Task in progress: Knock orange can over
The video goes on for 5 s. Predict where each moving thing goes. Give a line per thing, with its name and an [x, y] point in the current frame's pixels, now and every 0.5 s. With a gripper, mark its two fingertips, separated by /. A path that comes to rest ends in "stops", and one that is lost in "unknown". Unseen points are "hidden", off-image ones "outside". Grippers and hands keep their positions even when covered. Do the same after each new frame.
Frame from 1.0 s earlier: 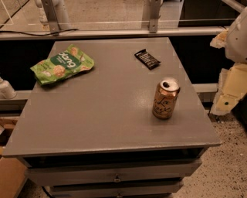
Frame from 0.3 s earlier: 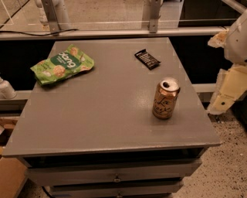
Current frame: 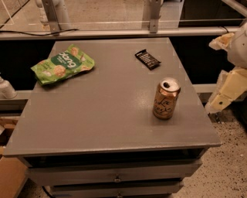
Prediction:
orange soda can: [166, 98] [166, 98] [166, 98] [166, 98] [166, 98] [166, 98] [162, 96] [150, 92] [129, 85] [126, 85] [126, 85]
robot gripper: [211, 45]/[208, 110] [208, 55]/[202, 111] [203, 67]/[195, 114] [195, 75]/[187, 119] [185, 81]/[179, 123] [173, 80]/[168, 123] [161, 73]/[154, 117] [148, 66]/[140, 110] [137, 60]/[127, 103] [144, 59]/[134, 102] [161, 57]/[151, 101]

